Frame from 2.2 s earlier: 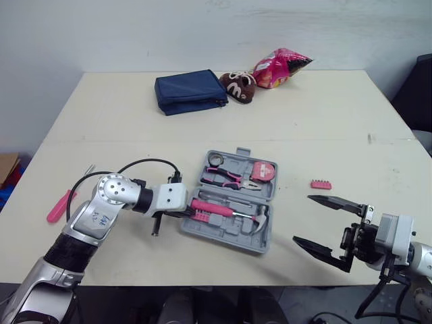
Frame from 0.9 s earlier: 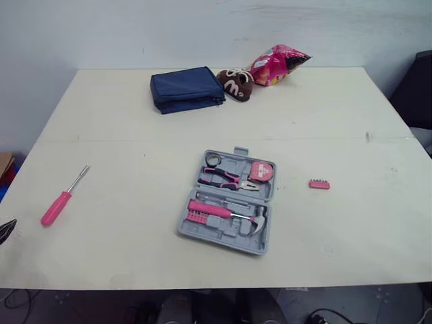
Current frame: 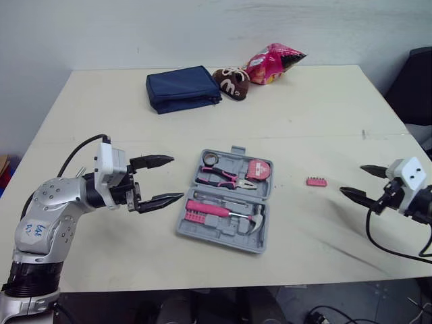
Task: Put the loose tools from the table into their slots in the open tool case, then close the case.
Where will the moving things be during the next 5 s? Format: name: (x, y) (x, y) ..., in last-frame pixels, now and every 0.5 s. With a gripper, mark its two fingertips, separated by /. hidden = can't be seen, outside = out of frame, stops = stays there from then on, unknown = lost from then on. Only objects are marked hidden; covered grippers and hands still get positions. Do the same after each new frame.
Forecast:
pink bit holder: (317, 182) (317, 182) (311, 182) (308, 184) (305, 187) (292, 197) (264, 214) (245, 223) (232, 224) (228, 225) (225, 224)
left gripper: (174, 159)/(184, 194) (188, 167)/(194, 204) (192, 171)/(197, 209) (190, 171)/(196, 209) (189, 172)/(194, 209) (185, 178)/(190, 216) (177, 193)/(180, 231) (176, 199)/(178, 238) (179, 201)/(182, 240) stops
right gripper: (360, 167)/(340, 189) (325, 172)/(313, 195) (313, 176)/(303, 198) (309, 176)/(300, 199) (307, 184)/(302, 197) (295, 194)/(293, 204) (268, 210)/(266, 222) (248, 217)/(247, 230) (236, 219)/(235, 231) (232, 219)/(231, 231) (229, 219)/(227, 230)

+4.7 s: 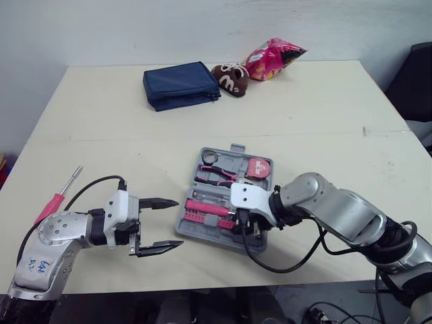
pink-handled screwdriver: (62, 196) (62, 196) (62, 196) (62, 196) (62, 196) (62, 196) (62, 196) (62, 196) (62, 196) (62, 197) (102, 206)
left gripper: (180, 203)/(184, 242) (177, 203)/(182, 241) (173, 203)/(179, 240) (172, 200)/(178, 237) (165, 198)/(172, 235) (118, 192)/(132, 224) (3, 198)/(28, 217) outside (34, 202)/(62, 209) (52, 200)/(69, 204) (94, 206)/(101, 211)
right gripper: (232, 219)/(232, 231) (228, 216)/(227, 229) (231, 209)/(231, 225) (227, 220)/(227, 224) (233, 221)/(233, 225) (279, 204)/(275, 214) (402, 194)/(387, 228) (397, 183)/(383, 220) (318, 165)/(300, 209) (283, 172)/(271, 225) (281, 183)/(272, 236)

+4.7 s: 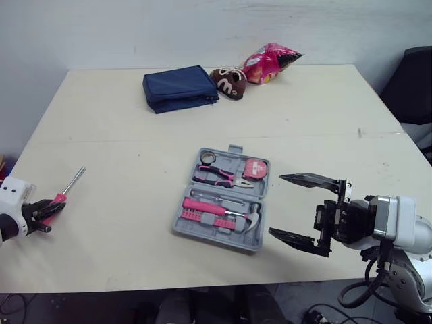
pink-handled screwdriver: (62, 198) (128, 211) (194, 224) (223, 231) stops
left gripper: (56, 200)/(66, 204) (119, 210)/(124, 216) (182, 220)/(181, 228) (210, 225)/(208, 234) (214, 219)/(211, 238) (218, 215)/(216, 231) (223, 218)/(222, 221) (222, 222)/(221, 225) (213, 205)/(212, 208) (203, 188)/(202, 190) (196, 184)/(196, 186)
right gripper: (279, 176)/(268, 230) (283, 188)/(275, 239) (287, 199)/(283, 248) (288, 204)/(284, 252) (288, 204)/(282, 252) (289, 204)/(283, 253) (290, 205)/(283, 253) (289, 204)/(283, 248) (284, 205)/(280, 231) (279, 206)/(278, 215) (277, 204)/(277, 206)

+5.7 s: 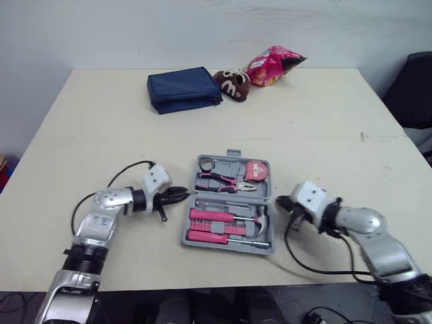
pink bit holder: (235, 229) (235, 229) (235, 229) (235, 229) (243, 211) (250, 211) hidden hidden hidden hidden hidden
pink-handled screwdriver: (228, 239) (228, 239) (228, 239) (228, 239) (236, 221) (243, 221) hidden hidden hidden hidden hidden
grey tool case: (230, 203) (230, 203) (230, 203) (230, 203) (240, 180) (247, 186) (247, 195) (246, 205) (248, 207) (249, 205) (251, 204)
left gripper: (188, 190)/(190, 194) (179, 168)/(194, 179) (195, 171)/(204, 177) (203, 175)/(205, 178) (204, 155)/(205, 157) (205, 163)/(206, 166) (206, 165)/(207, 167) (207, 167)/(208, 169) (210, 182)/(210, 184) (220, 190)/(219, 193) (234, 187)/(233, 190)
right gripper: (277, 198)/(276, 201) (275, 188)/(274, 190) (268, 183)/(267, 185) (263, 180)/(263, 183) (275, 164)/(275, 168) (285, 167)/(282, 169) (284, 201)/(282, 204) (283, 236)/(281, 239) (278, 232)/(277, 235) (283, 219)/(282, 221) (296, 217)/(295, 219)

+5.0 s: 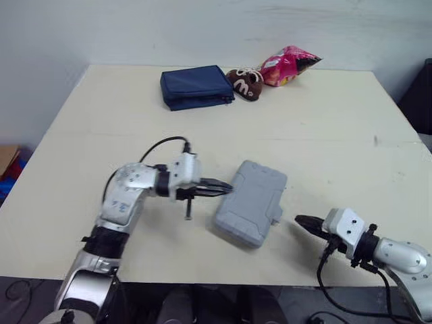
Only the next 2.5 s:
grey tool case: (251, 204) (248, 204) (244, 204) (238, 205) stops
left gripper: (234, 187)/(233, 190) (263, 203)/(263, 206) (262, 195)/(261, 198) (259, 196)/(258, 199) (261, 196)/(260, 199) (173, 176)/(178, 196)
right gripper: (296, 217)/(295, 219) (277, 211)/(276, 213) (269, 213)/(268, 215) (263, 211)/(262, 214) (264, 213)/(263, 215) (333, 202)/(327, 218)

